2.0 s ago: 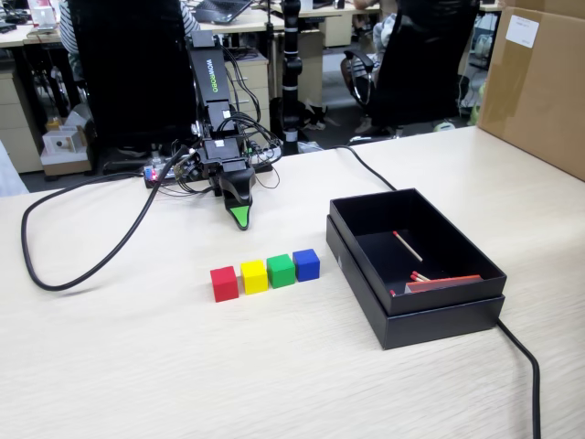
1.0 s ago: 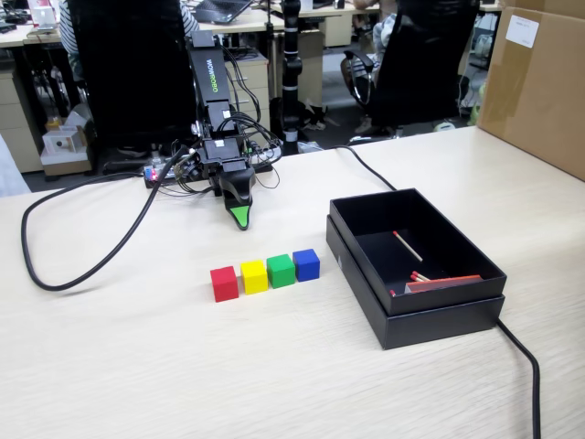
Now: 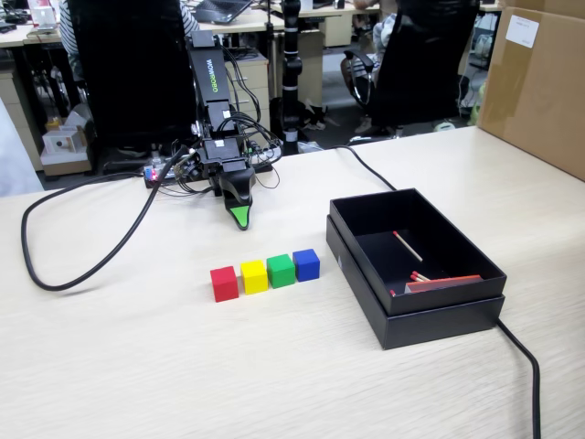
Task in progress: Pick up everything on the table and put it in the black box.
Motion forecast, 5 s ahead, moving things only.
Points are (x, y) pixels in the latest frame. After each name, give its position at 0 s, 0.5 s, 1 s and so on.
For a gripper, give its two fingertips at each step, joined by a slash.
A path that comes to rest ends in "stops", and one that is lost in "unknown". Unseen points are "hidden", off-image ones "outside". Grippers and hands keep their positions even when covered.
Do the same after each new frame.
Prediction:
red cube: (224, 284) (224, 284) (224, 284) (224, 284) (224, 284) (224, 284) (208, 254) (344, 194) (382, 224) (388, 248) (389, 249)
black robot gripper: (243, 229)/(245, 204) (244, 228)/(246, 206) (244, 227)/(247, 208) (223, 230)/(225, 232) (215, 266)/(215, 284) (221, 279)/(221, 299) (206, 253)/(205, 271) (337, 197)/(356, 204) (373, 224)/(397, 234) (365, 214)/(393, 216) (299, 187)/(314, 183)

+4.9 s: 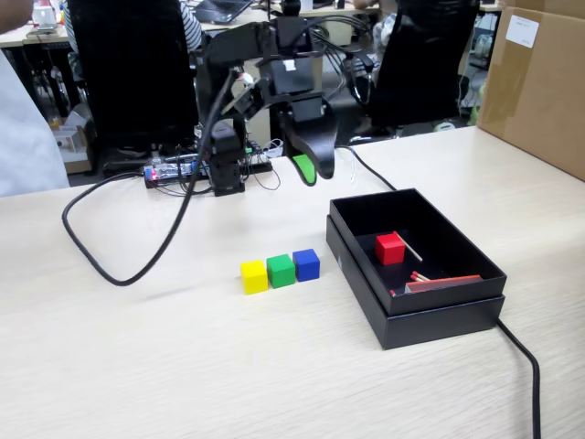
yellow cube: (254, 276) (254, 276) (254, 276) (252, 274) (250, 272) (292, 215) (367, 197) (399, 216) (400, 227) stops
black robot gripper: (311, 184)/(327, 177) (253, 198)/(259, 203) (245, 219)/(250, 230) (244, 240)/(247, 254) (243, 260)/(244, 278) (283, 221)/(291, 230) (355, 205)/(373, 211) (377, 213)/(403, 218) (362, 209)/(398, 209) (298, 197)/(320, 195) (260, 208)/(261, 197)

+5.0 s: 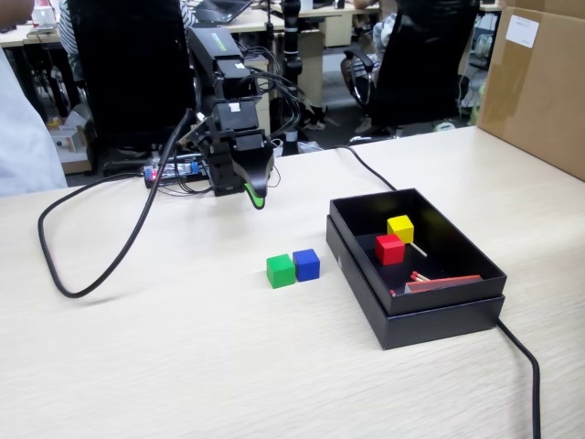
green cube: (281, 271) (281, 271) (281, 271) (308, 257) (342, 241) (376, 224) (374, 239) (371, 254) (370, 263) stops
black robot gripper: (260, 208)/(261, 197) (262, 230)/(274, 233) (271, 262)/(285, 274) (299, 257)/(315, 269) (331, 242)/(350, 252) (364, 227)/(385, 235) (332, 217)/(350, 219) (301, 207)/(315, 203) (279, 205)/(288, 197) (275, 216)/(283, 212) (291, 240)/(306, 252)

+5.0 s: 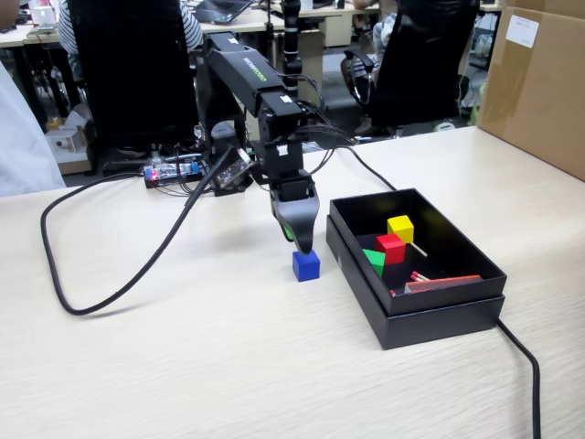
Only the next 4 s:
blue cube: (306, 265) (306, 265) (313, 225) (381, 206) (378, 226) (368, 232) stops
black robot gripper: (291, 240)/(306, 252) (298, 265)/(314, 283) (304, 227)/(318, 240) (371, 207)/(399, 216) (366, 219)/(407, 232) (346, 177)/(381, 166) (280, 191)/(293, 169) (240, 207)/(240, 177) (239, 230)/(239, 193)

